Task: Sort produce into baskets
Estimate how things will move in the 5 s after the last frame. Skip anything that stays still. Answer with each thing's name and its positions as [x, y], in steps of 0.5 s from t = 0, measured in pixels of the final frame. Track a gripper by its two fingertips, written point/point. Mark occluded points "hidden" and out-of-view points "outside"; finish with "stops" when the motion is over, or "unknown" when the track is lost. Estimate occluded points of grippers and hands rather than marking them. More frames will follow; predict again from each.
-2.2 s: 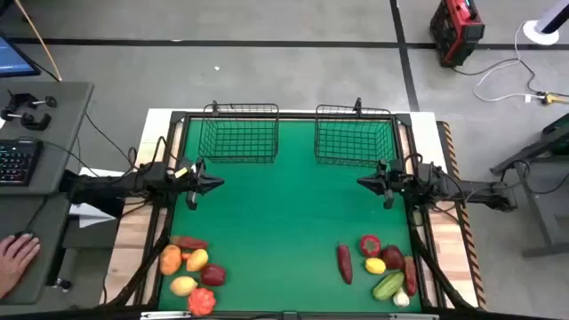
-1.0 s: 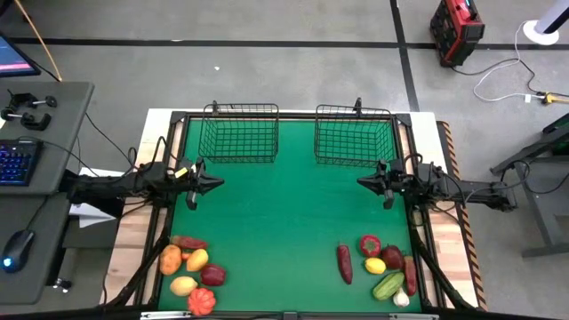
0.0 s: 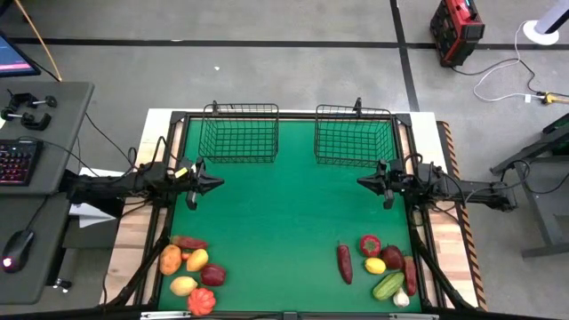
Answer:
robot's right gripper: [357, 181]/[357, 181] [357, 181]/[357, 181] [358, 178]/[358, 178] [380, 152]/[380, 151] [371, 215]/[370, 200] [371, 250]/[376, 229] [365, 253]/[373, 233] [367, 249]/[379, 232] [365, 253]/[378, 237] stops

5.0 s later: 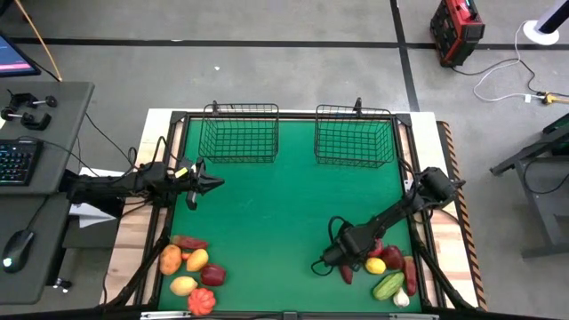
red tomato: [373, 247] hidden hidden hidden hidden [349, 143] [344, 138] [335, 134] stops
robot's right gripper: [366, 254]/[377, 239] [364, 243]/[374, 230] [332, 178]/[346, 166] [344, 132]/[360, 126] [342, 142]/[358, 133] [342, 141]/[358, 131] [341, 144]/[358, 132] [346, 163]/[362, 152] [339, 227]/[353, 213] [340, 264]/[359, 251] [337, 265]/[357, 255]

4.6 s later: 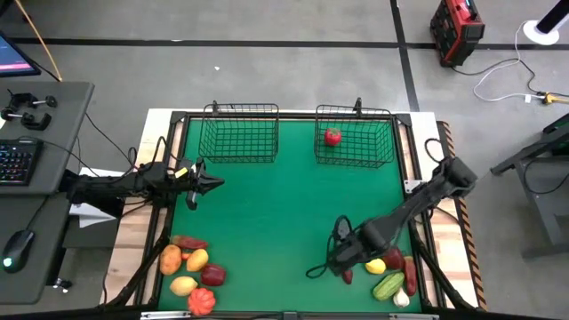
dark red chili pepper: [344, 263] hidden hidden hidden [267, 129] [242, 156] stops
robot's right gripper: [339, 265]/[359, 253] [336, 265]/[356, 255] [338, 263]/[346, 259] [286, 190]/[290, 186] [255, 117]/[263, 113] [250, 124]/[261, 117] [284, 153]/[292, 141] [334, 235]/[343, 224] [367, 270]/[373, 256] [374, 270]/[377, 255] [375, 266]/[377, 255]

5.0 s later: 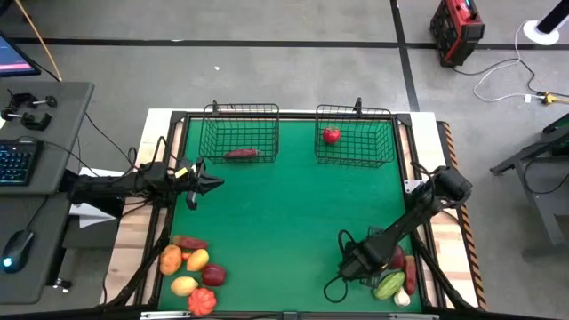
robot's left gripper: [224, 182]/[224, 182] [224, 182]/[224, 182] [224, 182]/[224, 182] [224, 182]/[224, 182] [224, 182]/[224, 182] [217, 169]/[217, 170] [222, 234]/[217, 241] [213, 274]/[212, 283] [215, 273]/[214, 283] [211, 275]/[212, 287] [214, 251]/[214, 268]
robot's right gripper: [375, 266]/[377, 255] [344, 207]/[349, 197] [354, 137]/[367, 131] [337, 138]/[353, 130] [295, 208]/[302, 193] [299, 228]/[309, 215] [304, 217]/[312, 202] [333, 224]/[340, 206] [335, 230]/[341, 211] [332, 227]/[341, 210] [327, 223]/[337, 207]

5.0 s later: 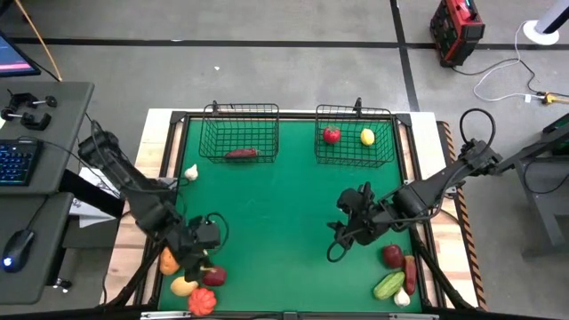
dark red apple: [212, 275] [213, 276] [232, 274] [257, 263] [281, 260] [288, 288] [280, 292] [280, 290] [283, 285] stops
robot's left gripper: [214, 251]/[214, 268] [212, 259]/[207, 276] [212, 263]/[208, 280] [215, 261]/[211, 278] [225, 254]/[221, 271] [263, 247]/[257, 264] [273, 247]/[267, 265] [271, 267]/[258, 281] [280, 279]/[268, 294] [291, 280]/[284, 298] [287, 269]/[285, 287]
robot's right gripper: [327, 223]/[337, 207] [326, 219]/[336, 203] [328, 218]/[338, 202] [329, 218]/[338, 202] [328, 219]/[338, 202] [332, 226]/[342, 211] [337, 250]/[346, 236] [329, 273]/[334, 259] [314, 249]/[321, 238] [311, 237]/[319, 227] [313, 236]/[322, 226]

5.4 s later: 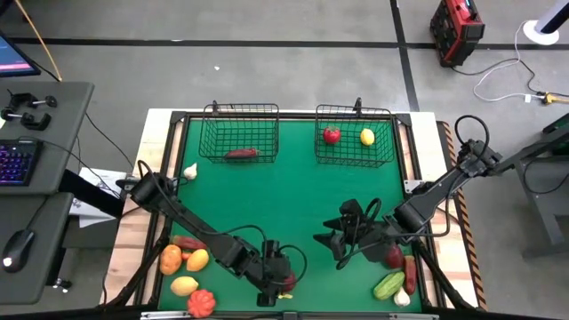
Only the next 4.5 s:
dark red apple: [284, 282] [284, 286] [289, 289] [292, 291] [294, 291] [293, 290] [293, 286] [290, 280] [288, 243] [307, 169]
robot's left gripper: [286, 270]/[285, 288] [285, 277]/[285, 294] [286, 276]/[286, 293] [294, 281]/[294, 299] [295, 280]/[294, 299] [292, 279]/[291, 303] [295, 277]/[294, 300] [292, 272]/[292, 293] [289, 235]/[288, 253] [306, 150]/[312, 163]
robot's right gripper: [314, 236]/[323, 225] [315, 236]/[324, 224] [315, 235]/[325, 224] [316, 235]/[326, 223] [316, 235]/[326, 223] [317, 235]/[327, 223] [317, 234]/[327, 223] [317, 234]/[327, 222] [312, 200]/[322, 191] [346, 132]/[361, 125]

